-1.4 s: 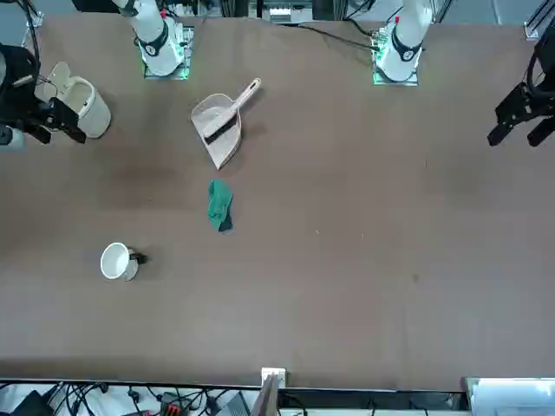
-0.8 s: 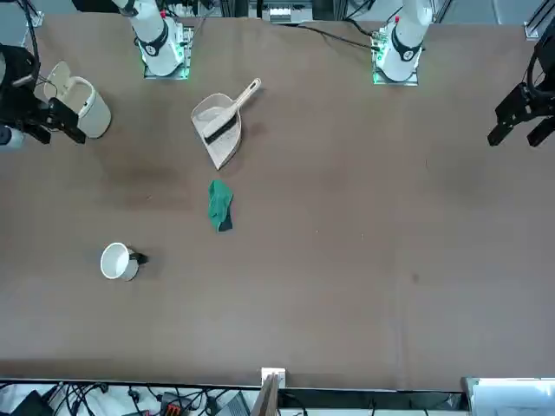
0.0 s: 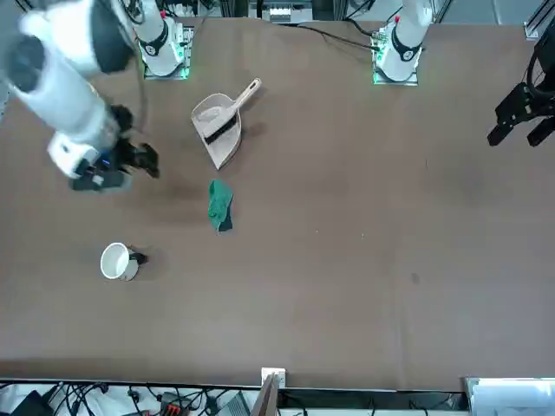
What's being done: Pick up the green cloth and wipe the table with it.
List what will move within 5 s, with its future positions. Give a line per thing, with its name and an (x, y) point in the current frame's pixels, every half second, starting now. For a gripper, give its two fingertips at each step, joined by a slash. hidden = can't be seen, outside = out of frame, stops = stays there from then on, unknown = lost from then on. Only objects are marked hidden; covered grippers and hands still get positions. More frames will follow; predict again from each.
green cloth: (220, 205) (220, 205) (220, 205) (220, 205) (208, 203) (170, 194) (126, 185) (126, 187) (162, 194) (176, 196) (152, 190)
left gripper: (157, 176)/(151, 162) (185, 190)/(182, 175) (214, 204)/(214, 188) (227, 208)/(229, 197) (213, 203)/(214, 198) (173, 194)/(172, 189) (128, 185)/(126, 179) (130, 188)/(128, 183) (169, 195)/(168, 190) (183, 196)/(182, 191) (158, 192)/(156, 186)

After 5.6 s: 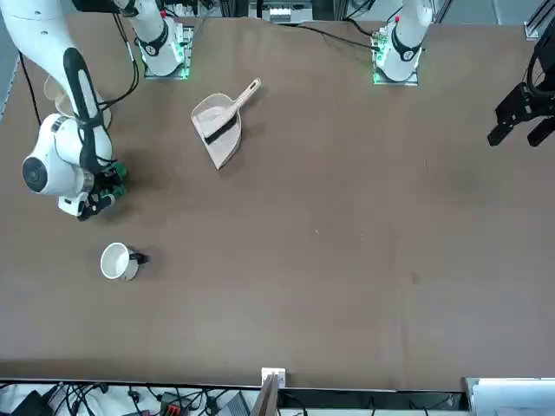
green cloth: (114, 179) (136, 183) (180, 192) (196, 203) (207, 209) (220, 211) stops
left gripper: (120, 183)/(117, 178) (141, 187)/(139, 182) (187, 192)/(186, 187) (203, 201)/(202, 196) (211, 202)/(211, 197) (220, 198)/(220, 193) (219, 202)/(219, 195) (210, 209)/(209, 198) (182, 211)/(182, 198) (143, 199)/(140, 185) (108, 183)/(76, 182)

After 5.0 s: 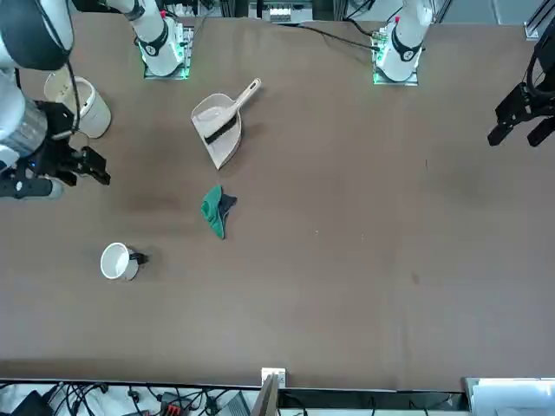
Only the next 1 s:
left gripper: (108, 183)/(76, 182) (103, 161)/(70, 163) (98, 140)/(63, 143)

